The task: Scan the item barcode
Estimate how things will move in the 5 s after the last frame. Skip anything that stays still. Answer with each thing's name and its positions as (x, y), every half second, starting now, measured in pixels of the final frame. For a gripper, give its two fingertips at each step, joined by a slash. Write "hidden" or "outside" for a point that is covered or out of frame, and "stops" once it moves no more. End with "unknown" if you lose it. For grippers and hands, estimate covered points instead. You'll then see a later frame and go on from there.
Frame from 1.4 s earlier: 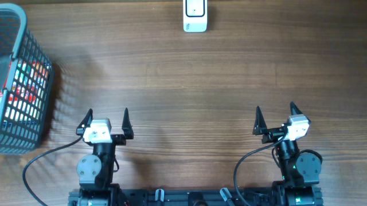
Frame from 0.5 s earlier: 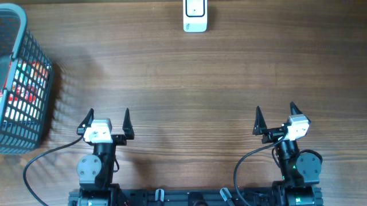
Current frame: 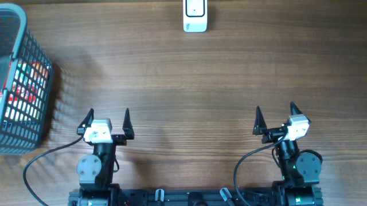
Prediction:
robot's left gripper: (95, 109)/(126, 109) (95, 109)/(126, 109) (98, 108)/(129, 110) (132, 107)/(159, 131) (122, 107)/(153, 135) (78, 89)/(123, 110) (36, 33)/(81, 23) outside outside outside outside/(15, 66)

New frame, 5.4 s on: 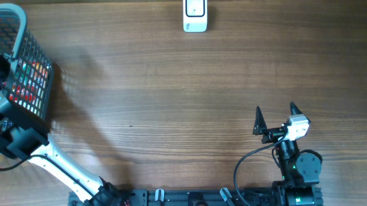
teal tissue pack: (24, 74) (24, 73) (23, 74) (22, 75) (22, 75) (20, 75) (16, 71) (7, 54) (25, 41) (108, 49) (154, 74)
robot's left gripper: (9, 84)/(22, 70) (16, 79)/(17, 77) outside outside outside/(8, 67) (12, 90)/(27, 71) (21, 79)/(22, 78) outside (26, 43)/(27, 41) (122, 52)/(123, 51) (163, 74)/(164, 74)

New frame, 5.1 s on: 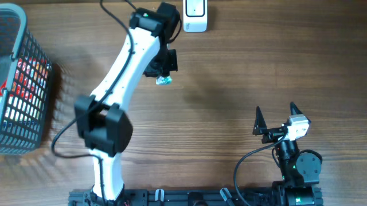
teal tissue pack: (163, 78) (157, 87) (151, 94) stops
orange tissue pack: (39, 72) (39, 72) (39, 72) (39, 72) (39, 72) (39, 72) (39, 72) (39, 72) (38, 72) (13, 57) (14, 37)
robot's left gripper: (162, 77)/(163, 77) (151, 86)/(163, 85) (116, 76)/(128, 73) outside outside (12, 81)/(24, 63) (27, 82)/(36, 69) (31, 83)/(37, 73) (37, 83)/(39, 80) (23, 76)/(23, 76) outside

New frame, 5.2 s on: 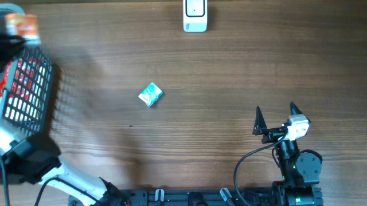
orange tissue pack: (24, 29) (136, 61) (169, 89) (169, 90) stops
robot's left gripper: (29, 40)/(29, 40) (132, 69)/(133, 69) (164, 93)/(164, 93) (157, 99)/(177, 90) (116, 53)/(143, 39) (8, 51)/(35, 24) outside outside/(12, 69) (6, 96)/(20, 72) (8, 93)/(20, 75) (16, 83)/(16, 83)

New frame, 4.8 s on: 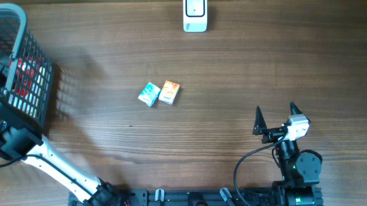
red snack bag: (19, 77) (18, 78) (0, 56) (24, 44) (91, 57) (122, 75) (124, 80) stops
robot's left gripper: (15, 86)/(18, 80) (11, 81)/(11, 81) outside (5, 46)/(5, 46) (77, 51)/(77, 51) (111, 73)/(111, 73) (107, 79)/(117, 67) (71, 39)/(91, 18) outside outside (2, 133)/(12, 105)

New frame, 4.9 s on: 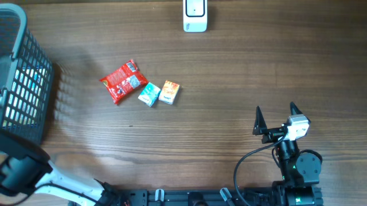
white pouch with blue edge: (24, 95) (24, 95) (24, 95) (12, 78) (0, 62) (33, 31) (130, 70) (178, 92) (197, 100) stops
robot's left gripper: outside/(5, 102) (16, 133)/(26, 107) (18, 126)/(26, 104) (22, 115)/(22, 115) outside outside (111, 75)/(111, 75) (170, 98)/(170, 98) (156, 100)/(173, 90) (81, 93)/(105, 71) (54, 113)/(76, 85)

